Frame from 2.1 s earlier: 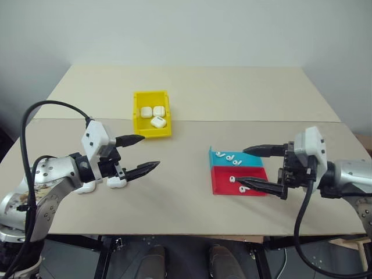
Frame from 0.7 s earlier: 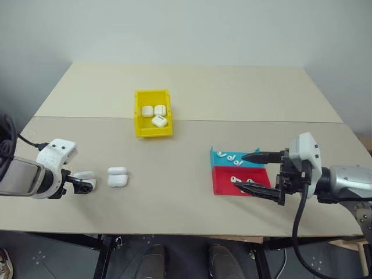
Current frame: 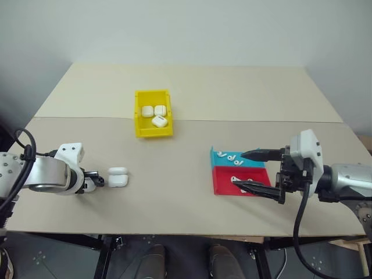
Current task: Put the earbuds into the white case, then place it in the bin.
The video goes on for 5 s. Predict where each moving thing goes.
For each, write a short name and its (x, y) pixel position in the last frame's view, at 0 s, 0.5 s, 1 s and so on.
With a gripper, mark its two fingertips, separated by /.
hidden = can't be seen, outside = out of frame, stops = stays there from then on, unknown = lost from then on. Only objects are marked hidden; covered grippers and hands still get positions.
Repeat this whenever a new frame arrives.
white earbud charging case: (85, 183) (84, 167) (86, 107) (183, 100) (193, 118) (198, 128) (198, 128) (198, 128) (201, 126) (205, 124) (206, 125)
white wireless earbud: (244, 189) (244, 189) (244, 189) (244, 189) (244, 189) (244, 189) (244, 190) (242, 185) (236, 150) (232, 96) (214, 110)
left gripper: (74, 184)/(103, 183) (76, 170)/(97, 170) (80, 111)/(101, 116) (183, 98)/(195, 115) (193, 114)/(204, 138) (198, 123)/(210, 148) (198, 122)/(210, 147) (198, 121)/(211, 146) (201, 120)/(213, 144) (205, 119)/(216, 142) (206, 120)/(217, 144)
right gripper: (240, 155)/(232, 182) (241, 152)/(232, 179) (239, 146)/(229, 172) (242, 146)/(231, 172) (244, 165)/(241, 187) (246, 178)/(246, 197) (245, 183)/(245, 195) (242, 182)/(242, 189) (236, 148)/(233, 154) (232, 94)/(224, 101) (214, 108)/(206, 115)

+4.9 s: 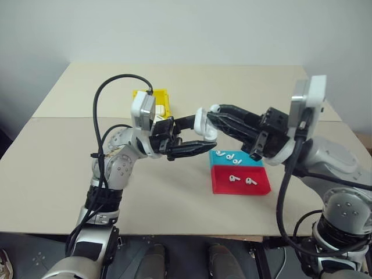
white earbud charging case: (206, 125) (204, 124) (201, 124) (202, 125) (203, 125) (203, 126) (203, 126) (205, 126) (198, 128) (193, 130) (189, 131)
white wireless earbud: (214, 110) (211, 111) (208, 113) (209, 113) (210, 114) (210, 115) (210, 115) (210, 120) (202, 122) (197, 124) (193, 124)
left gripper: (206, 120)/(217, 144) (204, 120)/(214, 143) (201, 119)/(212, 143) (202, 120)/(213, 144) (203, 120)/(214, 144) (203, 120)/(214, 144) (203, 120)/(214, 143) (205, 121)/(215, 144) (198, 123)/(208, 146) (193, 125)/(204, 148) (189, 125)/(201, 148)
right gripper: (214, 108)/(207, 115) (226, 98)/(217, 108) (241, 85)/(229, 99) (218, 104)/(217, 106) (217, 111)/(216, 113) (217, 115)/(216, 117) (216, 116)/(215, 118) (219, 122)/(218, 125) (232, 129)/(231, 133) (235, 144)/(238, 150) (235, 155)/(239, 163)

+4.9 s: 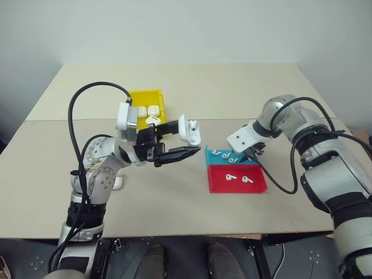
white earbud charging case: (189, 131) (187, 130) (186, 130) (186, 130) (187, 130) (190, 127) (198, 121) (210, 115) (210, 116) (210, 117) (217, 126)
white wireless earbud: (194, 124) (191, 124) (189, 124) (189, 124) (189, 124) (193, 120) (201, 115) (214, 110) (213, 110) (212, 109) hidden
white wireless earbud: (233, 160) (233, 160) (233, 160) (232, 161) (230, 162) (228, 146) (228, 117) (221, 102) (212, 118) (213, 120) hidden
left gripper: (189, 125)/(201, 148) (187, 125)/(199, 147) (186, 125)/(198, 146) (186, 125)/(198, 147) (187, 125)/(198, 147) (190, 121)/(201, 144) (197, 117)/(209, 138) (210, 112)/(221, 133) (210, 113)/(220, 133) (210, 113)/(220, 134) (215, 120)/(226, 139)
right gripper: (236, 154)/(239, 162) (233, 157)/(236, 164) (232, 158)/(235, 164) (231, 159)/(234, 164) (229, 160)/(232, 164) (227, 143)/(227, 148) (228, 112)/(226, 117) (225, 92)/(221, 95) (215, 107)/(209, 113) (213, 114)/(206, 123) (210, 119)/(207, 124)

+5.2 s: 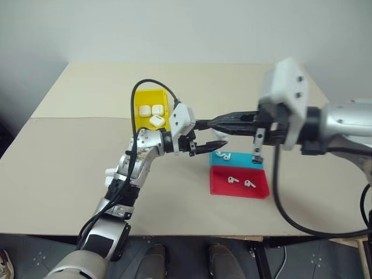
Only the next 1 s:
white earbud charging case: (219, 129) (198, 122) (150, 91)
left gripper: (217, 123)/(228, 142) (194, 115)/(206, 133) (142, 93)/(158, 93)
right gripper: (208, 121)/(207, 124) (217, 124)/(216, 126) (221, 127)/(220, 129)

